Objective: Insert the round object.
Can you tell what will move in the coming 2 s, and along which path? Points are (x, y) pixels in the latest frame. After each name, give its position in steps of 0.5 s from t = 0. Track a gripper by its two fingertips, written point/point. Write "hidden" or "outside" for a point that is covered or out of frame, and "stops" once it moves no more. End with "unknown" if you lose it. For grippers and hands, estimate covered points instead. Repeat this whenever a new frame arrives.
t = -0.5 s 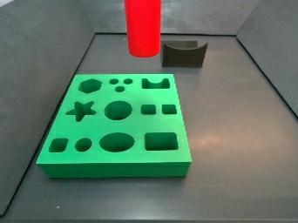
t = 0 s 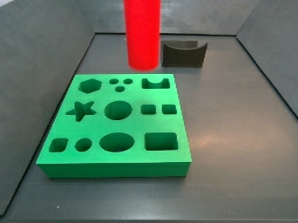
red cylinder: (142, 19) (129, 48) (121, 64) (118, 68) (113, 70)
robot gripper: outside (109, 31)/(148, 30) (102, 49)/(139, 48) (97, 54)/(135, 53) (92, 57)/(130, 56)

